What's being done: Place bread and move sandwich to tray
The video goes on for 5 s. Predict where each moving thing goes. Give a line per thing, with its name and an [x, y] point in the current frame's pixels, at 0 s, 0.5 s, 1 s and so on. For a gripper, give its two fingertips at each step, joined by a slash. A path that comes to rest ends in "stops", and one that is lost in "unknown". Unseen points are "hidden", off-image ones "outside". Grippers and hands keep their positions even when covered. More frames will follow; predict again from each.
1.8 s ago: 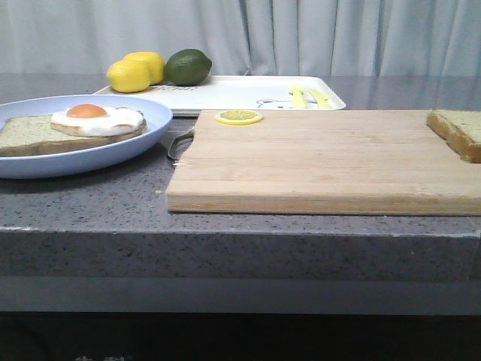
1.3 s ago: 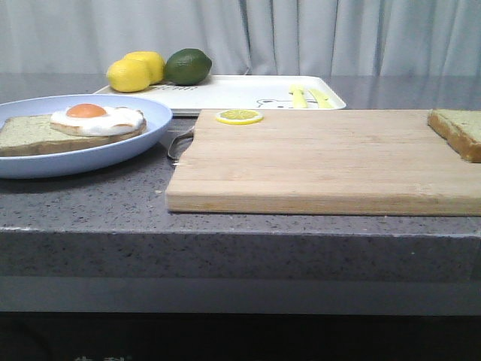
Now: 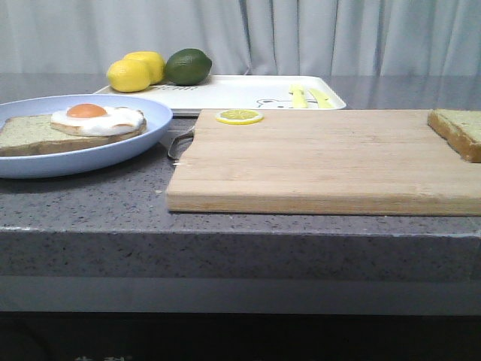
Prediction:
bread slice: [467, 133] [467, 133] [467, 133] [467, 133] [467, 133] [467, 133] [467, 133] [466, 132] [469, 124] [467, 103] [443, 48]

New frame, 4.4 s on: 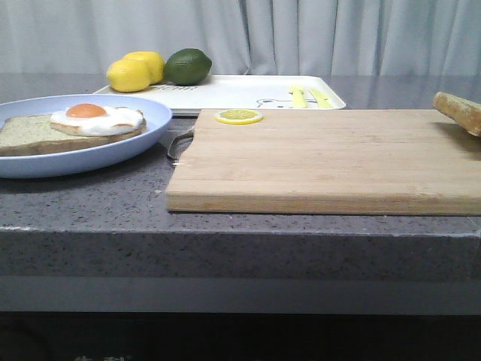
bread slice: [472, 114] [447, 59] [432, 25] [86, 8] [67, 41] [56, 75] [62, 91] [65, 100] [66, 104] stops
robot's right gripper: outside outside outside outside [154, 5]/[155, 9] [141, 62]/[143, 65] [153, 62]/[158, 72] [153, 52]/[171, 84] outside outside outside

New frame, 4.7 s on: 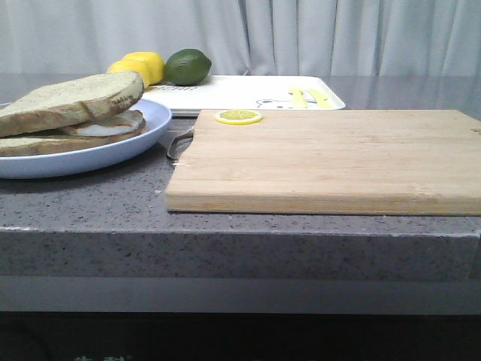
bread slice: [66, 104] [66, 104] [66, 104] [66, 104] [66, 104] [66, 104] [68, 104] [76, 103] [83, 95] [113, 15] [162, 17]
blue plate: [64, 137] [64, 137] [64, 137] [64, 137] [64, 137] [64, 137] [65, 137] [72, 136] [79, 127] [105, 47] [156, 40]
bread slice: [66, 136] [66, 136] [66, 136] [66, 136] [66, 136] [66, 136] [68, 136] [76, 137] [82, 133] [116, 50] [168, 43]
fried egg: [98, 123] [98, 123] [98, 123] [98, 123] [98, 123] [98, 123] [100, 123] [109, 123] [118, 119] [149, 36] [195, 30]
robot's left gripper: outside outside outside outside outside outside outside outside [7, 134]/[9, 133] [39, 54]/[41, 53] [100, 53]/[101, 52]

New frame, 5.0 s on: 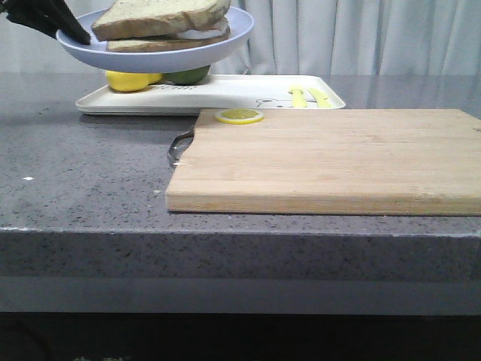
bread slice: [162, 17] [173, 33] [183, 49] [190, 61] [192, 63] [193, 64] [196, 67] stops
blue plate: [156, 40] [166, 57] [175, 73] [180, 81] [181, 82] [183, 84] [188, 89] stops
bread slice: [168, 43] [177, 60] [187, 76] [190, 84] [191, 85] [192, 86] stops
fried egg: [195, 29] [200, 48] [205, 67] [209, 80] [210, 82] [211, 82] stops
robot's left gripper: [99, 53]/[101, 52] [114, 79]/[115, 77] [127, 89]/[129, 88] [130, 86]/[138, 78] [116, 97]/[136, 78] [91, 42]/[112, 21] outside outside outside outside outside

